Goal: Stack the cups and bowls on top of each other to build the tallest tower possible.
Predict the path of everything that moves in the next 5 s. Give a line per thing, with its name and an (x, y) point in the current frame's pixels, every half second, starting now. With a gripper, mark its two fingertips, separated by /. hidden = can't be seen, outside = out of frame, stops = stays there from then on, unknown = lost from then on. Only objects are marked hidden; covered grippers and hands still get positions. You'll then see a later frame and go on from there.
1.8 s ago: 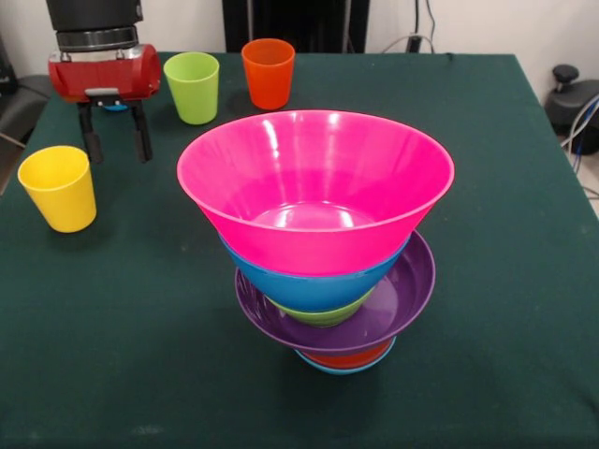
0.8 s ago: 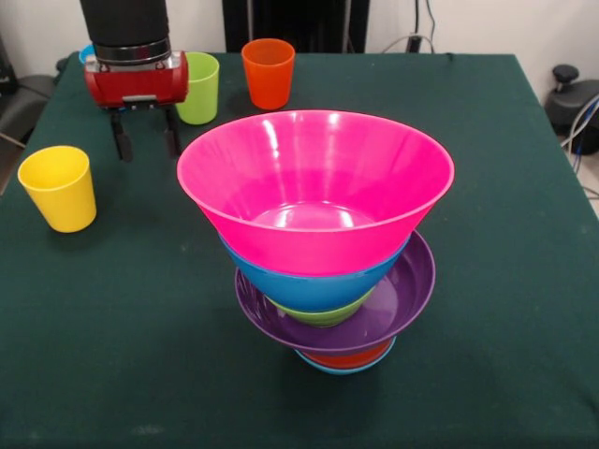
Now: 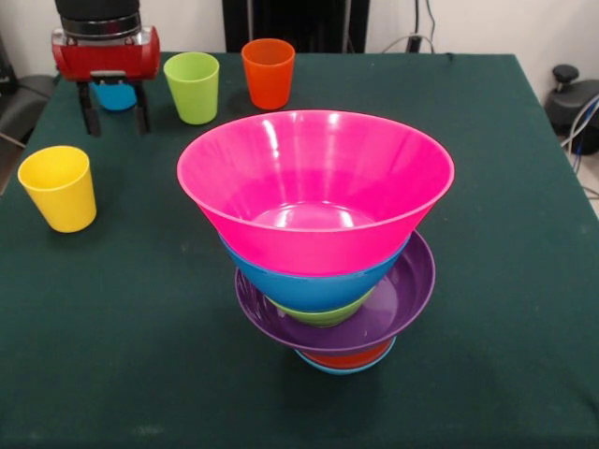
yellow cup: (59, 188) (59, 188) (59, 188) (59, 188) (59, 188) (81, 185) (84, 184) (82, 184) (74, 188) (62, 192) (47, 192)
red and black gripper: (95, 135)/(145, 132) (75, 130)/(126, 129) (60, 148)/(111, 147) (60, 168)/(111, 166) (74, 185)/(126, 186) (90, 197)/(141, 198) (91, 202)/(142, 203) (89, 204)/(139, 206) (83, 203)/(134, 205) (58, 195)/(109, 195) (43, 185)/(80, 186)

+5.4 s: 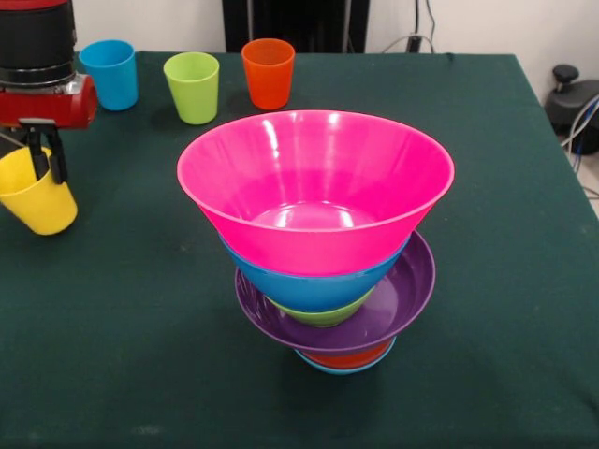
yellow cup: (34, 191) (31, 194) (41, 158) (48, 94) (48, 33) (111, 8) (224, 20) (294, 45) (306, 75) (297, 88) (289, 97)
red and black gripper: (43, 180)/(61, 182) (46, 180)/(65, 182) (54, 143)/(73, 147) (62, 76)/(82, 80) (63, 11)/(84, 14) outside outside (338, 28)/(359, 31) (339, 58)/(361, 60) (330, 72)/(354, 74) (324, 81)/(349, 84)

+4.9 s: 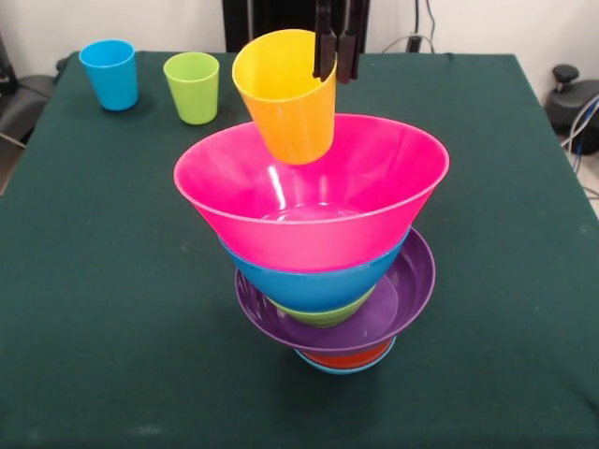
yellow cup: (287, 94) (297, 106) (302, 146) (291, 187) (286, 206) (291, 201) (302, 185) (308, 173) (298, 169) (284, 174) (290, 193)
red and black gripper: (321, 79)/(346, 81) (333, 89)/(360, 92) (340, 131)/(366, 133) (329, 175)/(354, 178) (324, 200)/(350, 204) (329, 195)/(356, 200) (342, 179)/(370, 184) (350, 168)/(380, 172) (340, 163)/(371, 167) (325, 166)/(355, 172) (331, 195)/(361, 200)

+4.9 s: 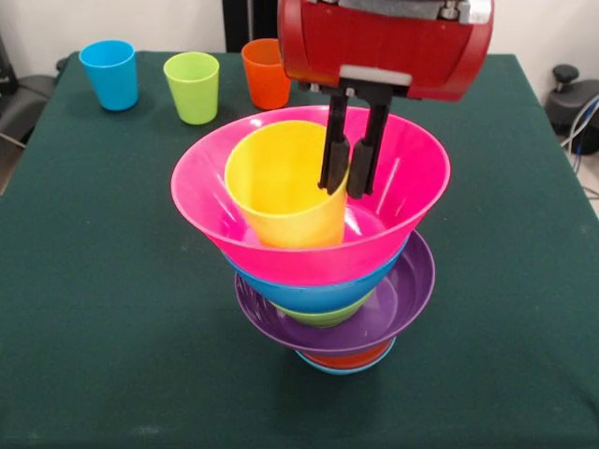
yellow cup: (288, 191) (299, 204) (302, 186) (302, 126) (277, 111) (259, 124) (258, 140) (273, 157) (282, 173) (244, 195) (214, 197)
large pink bowl: (311, 196) (311, 198) (311, 197) (311, 197) (311, 197) (311, 197) (311, 197) (311, 197) (305, 193) (301, 195) (270, 193)
large blue bowl: (314, 251) (314, 252) (314, 252) (314, 252) (314, 252) (314, 252) (314, 252) (314, 252) (311, 249) (309, 251) (287, 245)
small green bowl: (319, 288) (319, 288) (319, 288) (319, 288) (319, 288) (319, 288) (319, 288) (319, 288) (318, 287) (316, 288) (301, 283)
shallow purple bowl: (335, 281) (335, 281) (335, 281) (335, 281) (335, 281) (335, 281) (335, 281) (335, 281) (334, 280) (332, 281) (316, 276)
red and black gripper: (328, 192)/(358, 196) (341, 210)/(371, 214) (345, 187)/(374, 192) (345, 121)/(376, 126) (318, 102)/(350, 109) (299, 115)/(331, 123) (296, 133)/(326, 140) (312, 150)/(339, 157) (297, 157)/(369, 170) (295, 161)/(372, 174) (299, 155)/(367, 166)

